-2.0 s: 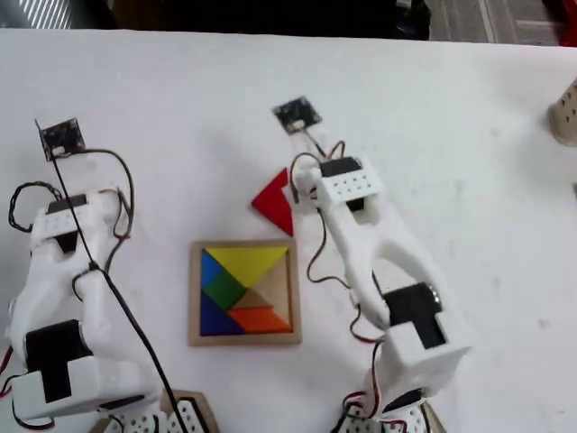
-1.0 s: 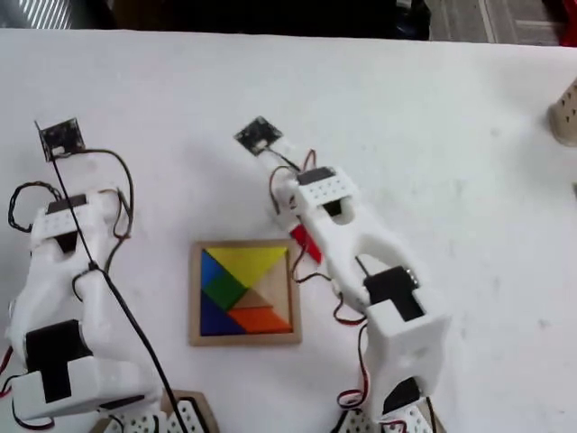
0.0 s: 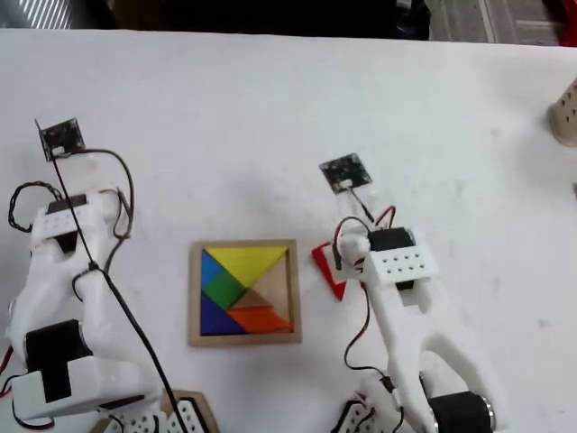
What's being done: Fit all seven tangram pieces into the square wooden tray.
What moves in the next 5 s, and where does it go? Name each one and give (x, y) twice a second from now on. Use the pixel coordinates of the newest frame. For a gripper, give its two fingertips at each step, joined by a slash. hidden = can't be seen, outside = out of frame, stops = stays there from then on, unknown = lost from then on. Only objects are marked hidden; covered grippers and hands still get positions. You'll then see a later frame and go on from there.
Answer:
red triangle piece: (335, 266) (335, 266) (334, 266) (324, 260) (316, 255) (316, 253) (317, 245) (317, 239) (316, 233) stops
right gripper: (345, 269)/(358, 264) (333, 267)/(347, 266) (328, 265)/(342, 264) (322, 254)/(337, 251) (317, 248)/(332, 244) (315, 266)/(329, 260) (322, 272)/(335, 265) (339, 242)/(354, 237) (357, 212)/(372, 208) (340, 230)/(355, 226) (323, 248)/(338, 244)

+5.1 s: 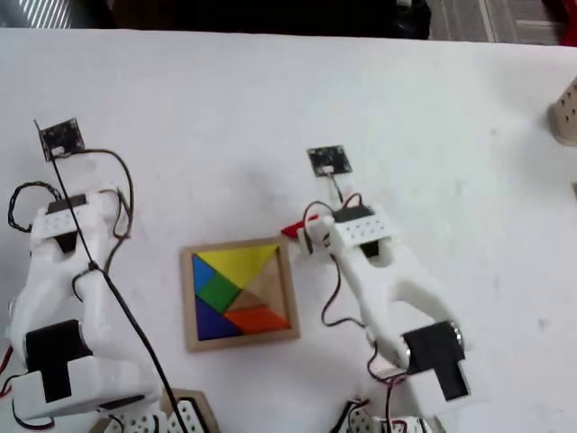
red triangle piece: (318, 231) (321, 224) (323, 217) (325, 212) (324, 213) (323, 214) (321, 217) (318, 220) (319, 233) (322, 252) (322, 267)
right gripper: (320, 252)/(334, 248) (325, 238)/(340, 235) (330, 223)/(346, 222) (333, 212)/(350, 212) (325, 212)/(347, 210) (317, 211)/(343, 208) (311, 212)/(341, 208) (306, 213)/(340, 208) (310, 222)/(342, 218) (321, 236)/(347, 235) (327, 249)/(349, 249)

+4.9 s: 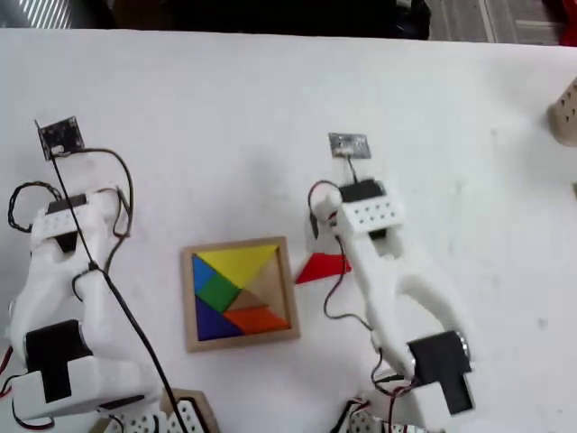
red triangle piece: (324, 267) (317, 269) (313, 268) (312, 262) (311, 256) (311, 211) (310, 199) (310, 199) (307, 199) (301, 199) (298, 199)
right gripper: (329, 248)/(351, 248) (321, 253)/(342, 254) (316, 258)/(338, 259) (318, 266)/(339, 265) (320, 274)/(340, 270) (333, 224)/(357, 222) (336, 200)/(360, 199) (314, 194)/(340, 192) (302, 197)/(330, 194) (288, 203)/(317, 198) (280, 205)/(309, 199)

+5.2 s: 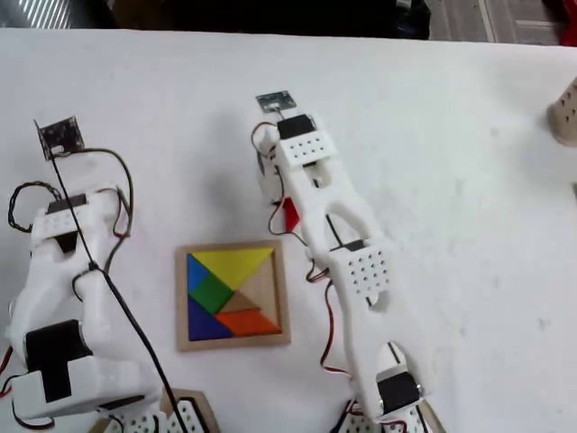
red triangle piece: (298, 199) (301, 210) (318, 218) (323, 240) (305, 269) (287, 288) (275, 294) (267, 306) (265, 310) stops
square wooden tray with tangram pieces: (233, 296) (233, 296) (233, 296) (233, 296) (232, 296) (228, 301) (223, 307) (223, 307) (228, 305) stops
right gripper: (279, 204)/(307, 199) (286, 201)/(304, 197) (305, 202)/(320, 199) (309, 220)/(323, 217) (292, 248)/(307, 245) (275, 267)/(291, 264) (262, 272)/(279, 267) (251, 289)/(267, 282) (244, 302)/(262, 290) (243, 306)/(264, 289) (248, 306)/(269, 288)

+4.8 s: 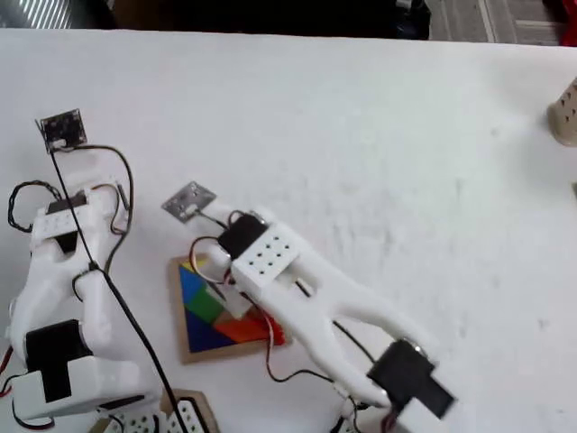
red triangle piece: (262, 309) (261, 308) (260, 308) (241, 318) (241, 318) (242, 318) (243, 317) (244, 316) (256, 307) (268, 298) (273, 294)
left gripper: (83, 225)/(96, 221) (83, 225)/(96, 221) (83, 225)/(96, 221) (83, 225)/(96, 221) (91, 233)/(104, 231) (133, 259)/(145, 260) (175, 286)/(185, 289) (217, 312)/(226, 318) (229, 301)/(238, 307) (240, 290)/(249, 295) (240, 283)/(249, 289)
right gripper: (243, 307)/(265, 288) (256, 306)/(274, 290) (268, 305)/(282, 291) (277, 308)/(290, 295) (322, 277)/(336, 270) (333, 270)/(348, 264) (344, 263)/(360, 258) (355, 256)/(371, 253) stops

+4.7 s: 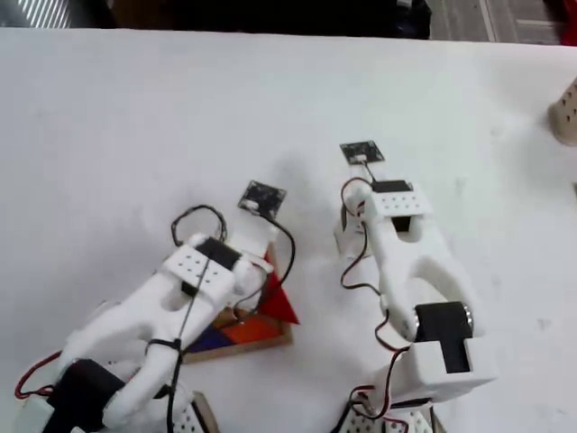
red triangle piece: (273, 294) (273, 294) (273, 294) (270, 292) (264, 291) stops
left gripper: (244, 285)/(253, 290) (237, 282)/(247, 287) (258, 292)/(268, 297) (271, 299)/(281, 304) (259, 288)/(269, 294) (238, 284)/(248, 289) (219, 296)/(229, 300) (221, 298)/(232, 302) (224, 299)/(234, 304) (235, 304)/(245, 310) (226, 298)/(236, 304)

